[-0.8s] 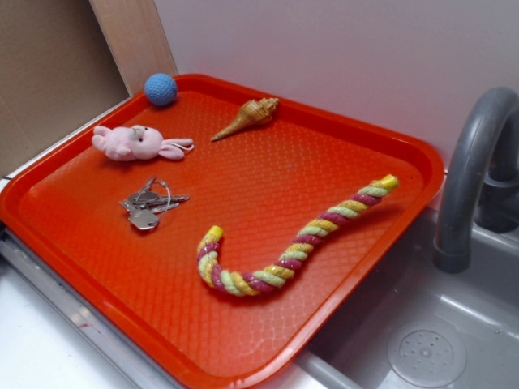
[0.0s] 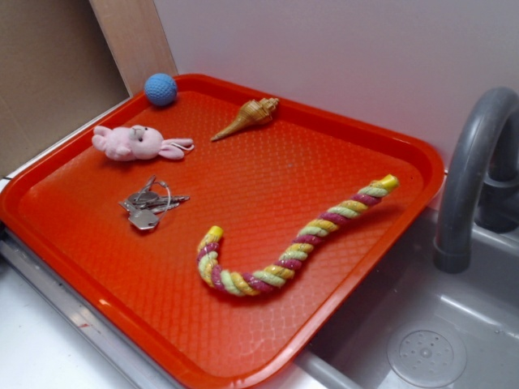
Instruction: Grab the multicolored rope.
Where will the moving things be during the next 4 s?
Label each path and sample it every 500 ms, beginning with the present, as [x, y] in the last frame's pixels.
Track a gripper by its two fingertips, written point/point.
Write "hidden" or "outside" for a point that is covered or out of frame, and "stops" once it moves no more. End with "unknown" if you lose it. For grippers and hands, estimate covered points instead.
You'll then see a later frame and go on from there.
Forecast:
multicolored twisted rope: [295, 251] [295, 251] [295, 251] [295, 251] [295, 251] [293, 254] [289, 258] [222, 170] [156, 82]
robot's right gripper: outside [35, 36]/[43, 72] [133, 89]/[134, 136] [206, 173]/[199, 236] [242, 238]/[231, 303] [249, 272]/[236, 338] [242, 285]/[237, 322] [217, 197]/[225, 218] [131, 74]/[147, 83]

